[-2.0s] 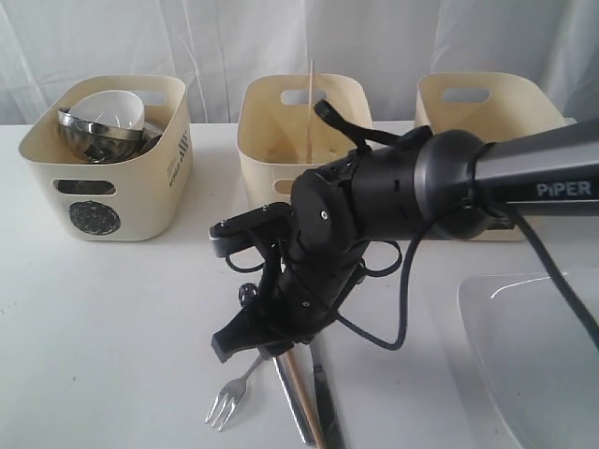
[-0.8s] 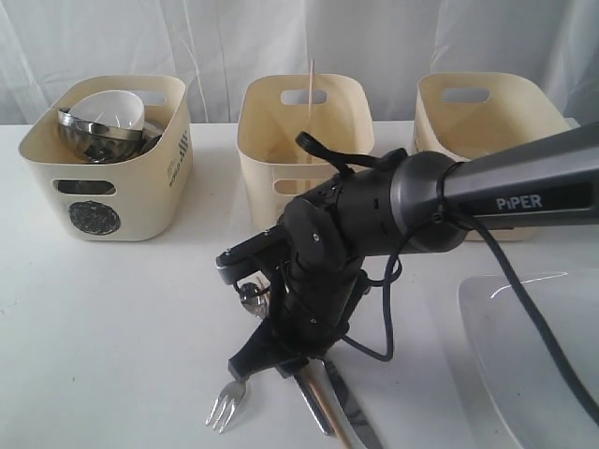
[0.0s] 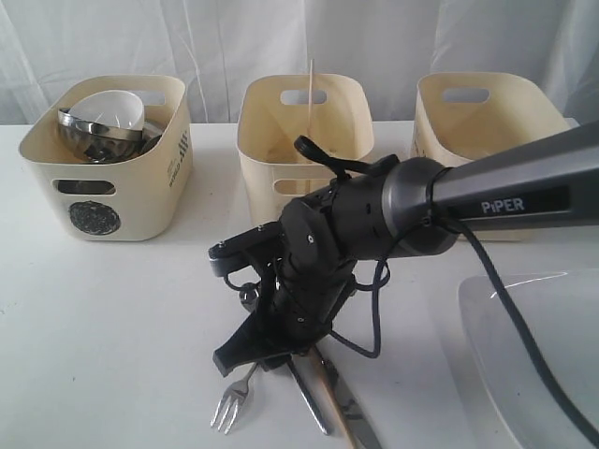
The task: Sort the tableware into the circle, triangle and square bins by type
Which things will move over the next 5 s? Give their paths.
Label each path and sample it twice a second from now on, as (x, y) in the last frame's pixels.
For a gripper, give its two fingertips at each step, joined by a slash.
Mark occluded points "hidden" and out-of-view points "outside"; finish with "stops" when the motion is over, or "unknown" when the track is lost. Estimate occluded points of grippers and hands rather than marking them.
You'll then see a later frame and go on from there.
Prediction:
metal spoon: (286, 359) (284, 361) (231, 208) (290, 60) (302, 65) (305, 117) (294, 165) (284, 180) stops
wooden chopstick: (310, 135) (310, 135) (310, 135) (310, 135) (310, 135) (310, 135) (319, 134) (328, 134) stops
metal table knife: (335, 378) (343, 368) stops
robot's right gripper: (263, 368)/(290, 349) (274, 359)/(278, 356) (224, 207)/(230, 205) (282, 32)/(288, 33) (306, 29)/(311, 29) (301, 95)/(306, 95) (295, 96)/(312, 96) (324, 149)/(324, 149) (355, 328)/(358, 326) (277, 354)/(307, 335) (210, 366)/(248, 359)

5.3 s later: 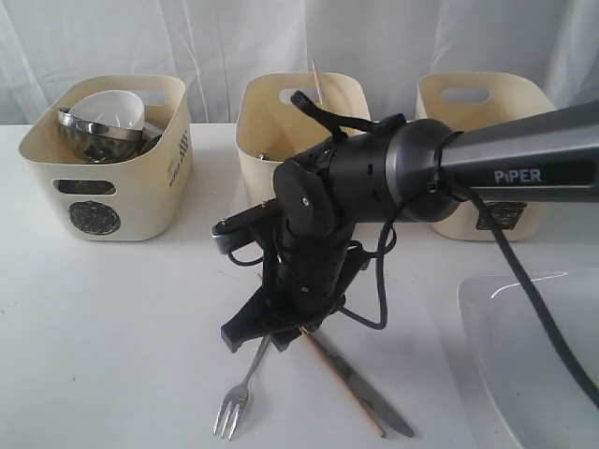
wooden chopstick: (321, 355) (315, 359) (300, 334) (273, 241) (243, 110) (290, 36) (302, 127) (297, 185) stops
robot's right gripper: (274, 347)/(304, 327) (283, 350)/(309, 329) (286, 337)/(290, 333) (259, 254)/(264, 252) (232, 86)/(237, 86) outside (298, 49)/(319, 52) (327, 84)/(331, 85) (324, 254)/(326, 252) (301, 326)/(329, 305) (304, 340)/(328, 321)

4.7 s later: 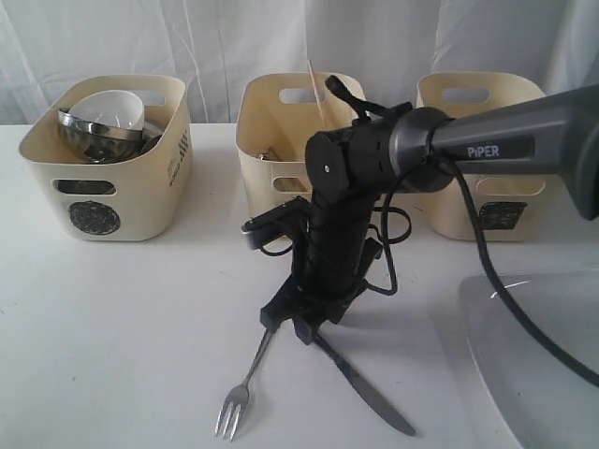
metal table knife: (344, 367) (344, 368) (344, 352) (347, 350) (349, 349) (348, 315) (333, 201) (344, 92) (338, 63) (331, 54) (324, 117)
robot's right gripper: (302, 339)/(329, 318) (307, 348)/(330, 329) (310, 334)/(319, 329) (310, 328)/(319, 322) (307, 320)/(316, 314) (303, 284)/(311, 278) (293, 165)/(303, 160) (325, 25)/(337, 24) outside outside (328, 28)/(347, 32)

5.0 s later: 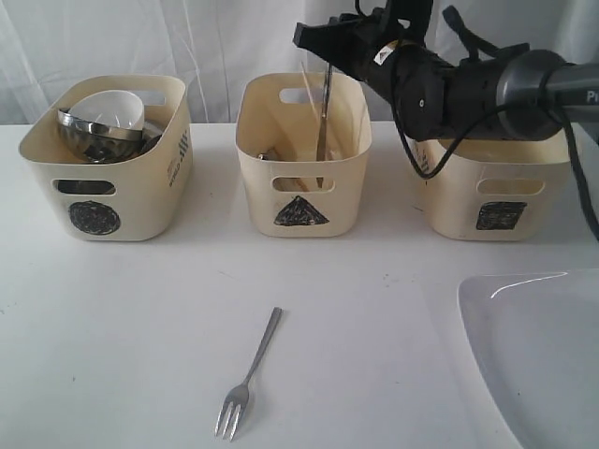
wooden chopstick: (323, 135) (291, 138) stops
metal table knife: (324, 117) (328, 182) hidden hidden hidden hidden hidden hidden hidden (328, 182) (328, 182)
metal fork: (248, 375) (248, 375) (248, 375) (248, 375) (248, 375) (248, 375) (263, 380) stops
robot's right gripper: (328, 28)/(347, 32) (329, 110)/(350, 114) (231, 291)/(253, 290) (240, 356)/(292, 349) (266, 392)/(311, 383) (172, 392)/(221, 377) (194, 414)/(240, 397) (217, 379)/(267, 364) (242, 409)/(291, 392) (237, 413)/(283, 394) (251, 419)/(285, 404)

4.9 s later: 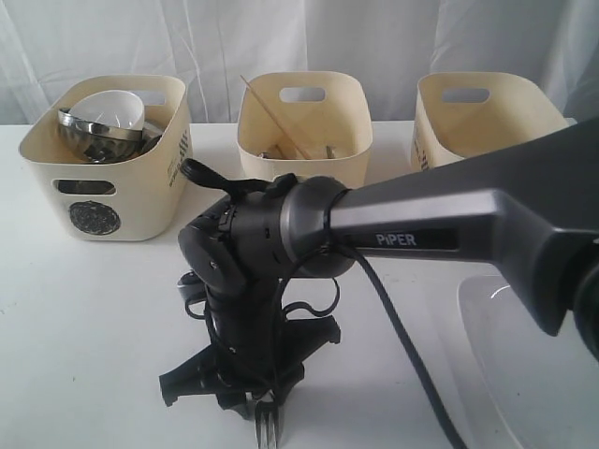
metal fork: (266, 383) (265, 382) (254, 348) (242, 228) (243, 113) (287, 48) (306, 99) (324, 175) (328, 181) stops
robot's right gripper: (248, 416)/(283, 402) (251, 415)/(278, 403) (240, 386)/(266, 374) (232, 286)/(260, 278) (238, 106)/(265, 106) (277, 62)/(298, 65) (296, 108)/(316, 109) (308, 122)/(333, 123) (448, 76)/(449, 76) outside (584, 213)/(584, 213)

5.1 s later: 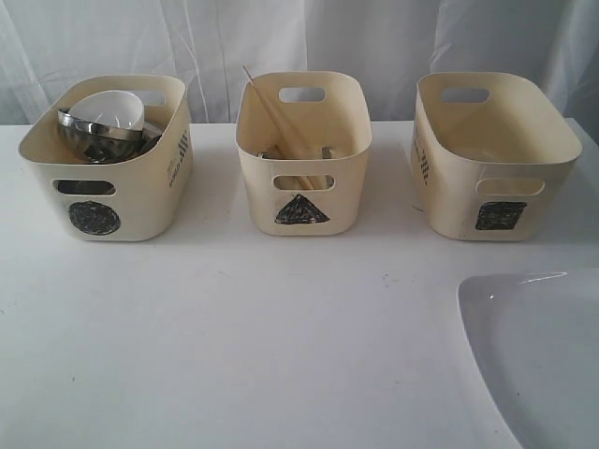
white square plate: (585, 367) (585, 367) (572, 372) (545, 382) (508, 395) (485, 404) (462, 429) (455, 415) (433, 374) (390, 343) (386, 340)
robot's right gripper: outside outside (594, 299)/outside (567, 313)/(571, 309) (523, 320)/(525, 319) (499, 329)/(506, 322) (496, 365)/(498, 363) (475, 330)/(480, 326) (454, 269)/(459, 266) (437, 246)/(440, 245) (425, 234)/(426, 233)

